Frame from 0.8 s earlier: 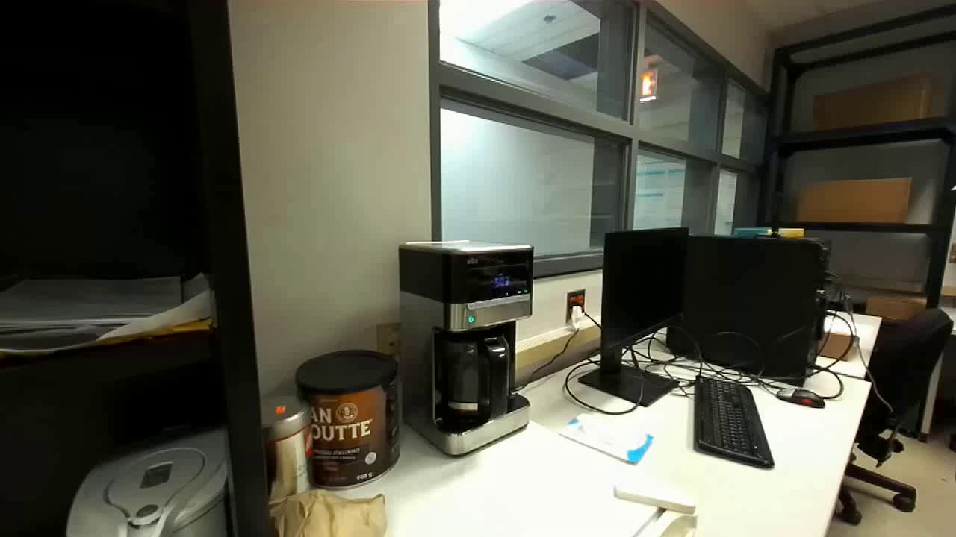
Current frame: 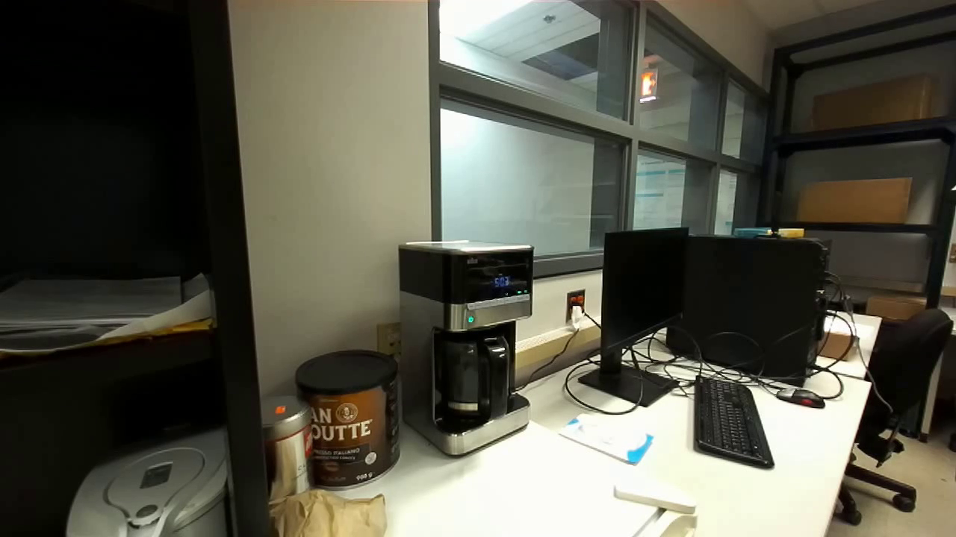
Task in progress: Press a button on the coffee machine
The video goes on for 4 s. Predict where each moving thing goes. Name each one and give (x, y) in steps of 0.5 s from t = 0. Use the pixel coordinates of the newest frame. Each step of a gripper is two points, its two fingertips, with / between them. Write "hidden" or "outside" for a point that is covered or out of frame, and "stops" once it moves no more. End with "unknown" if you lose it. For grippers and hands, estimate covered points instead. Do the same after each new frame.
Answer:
gripper: outside outside (804, 294)/(805, 314) (689, 283)/(689, 283) (618, 276)/(618, 276) (571, 291)/(571, 291) (545, 297)/(545, 297) (527, 303)/(527, 303) (524, 304)/(524, 304)

